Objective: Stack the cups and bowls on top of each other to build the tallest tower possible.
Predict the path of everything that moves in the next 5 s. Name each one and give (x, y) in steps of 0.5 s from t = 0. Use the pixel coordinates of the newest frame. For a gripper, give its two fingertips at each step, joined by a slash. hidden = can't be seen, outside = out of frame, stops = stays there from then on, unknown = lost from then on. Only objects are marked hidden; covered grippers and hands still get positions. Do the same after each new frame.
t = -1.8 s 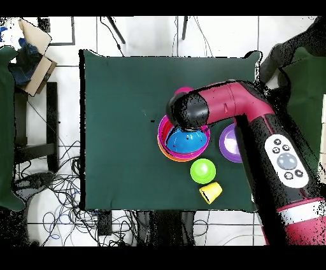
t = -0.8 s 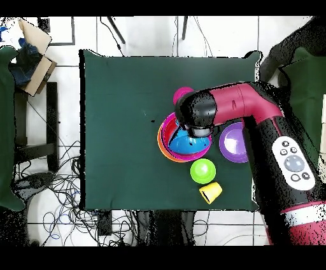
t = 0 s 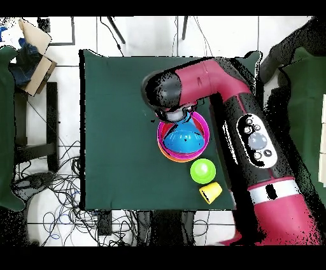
gripper: (172, 111)/(183, 109) (168, 97)/(179, 95) (163, 101)/(174, 99) (162, 102)/(172, 100) (165, 111)/(175, 109) (169, 122)/(179, 119) (170, 118)/(180, 115) (171, 122)/(180, 120) (173, 122)/(181, 120) (177, 121)/(177, 121) (178, 120)/(178, 120)

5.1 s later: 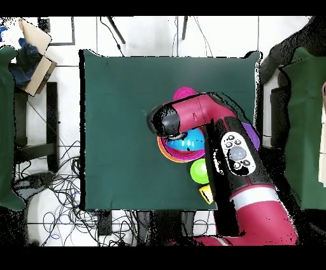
gripper: (178, 120)/(178, 120) (176, 118)/(185, 117) (176, 118)/(187, 116) (175, 118)/(187, 116) (173, 116)/(184, 114) (164, 101)/(176, 101) (165, 90)/(177, 90) (155, 84)/(167, 84) (156, 82)/(168, 82) (171, 80)/(183, 79) (205, 80)/(217, 80)

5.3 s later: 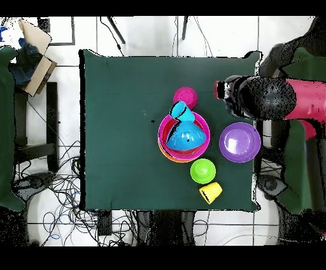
gripper: (225, 86)/(237, 85) (223, 91)/(234, 89) (222, 100)/(233, 97) (224, 112)/(234, 109) (219, 119)/(229, 116) (212, 123)/(221, 119) (209, 124)/(218, 121) (213, 128)/(222, 124) (220, 130)/(229, 127) (214, 132)/(223, 128) (209, 130)/(218, 127)

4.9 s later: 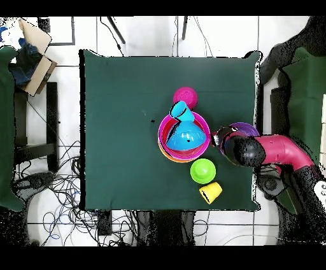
gripper: (210, 131)/(219, 127) (208, 128)/(217, 124) (212, 128)/(221, 125) (228, 131)/(238, 128) (236, 133)/(247, 130) (253, 149)/(263, 147) (241, 150)/(251, 147) (222, 149)/(231, 145) (214, 147)/(222, 143) stops

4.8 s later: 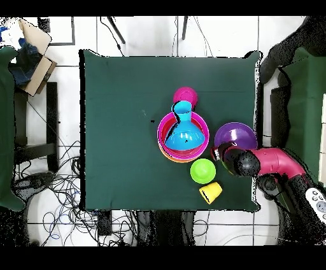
purple bowl: (236, 142) (240, 141) (254, 139) (267, 138) (269, 134) (252, 120) (230, 114) (214, 115) (209, 117) (208, 118) (210, 131)
gripper: (213, 146)/(220, 143) (215, 145)/(221, 143) (234, 143)/(234, 143) (251, 143)/(251, 143) (252, 141)/(252, 141) (232, 128)/(232, 128) (207, 122)/(207, 122) (190, 123)/(190, 123) (186, 123)/(186, 123) (185, 124)/(185, 124) (186, 138)/(186, 138)

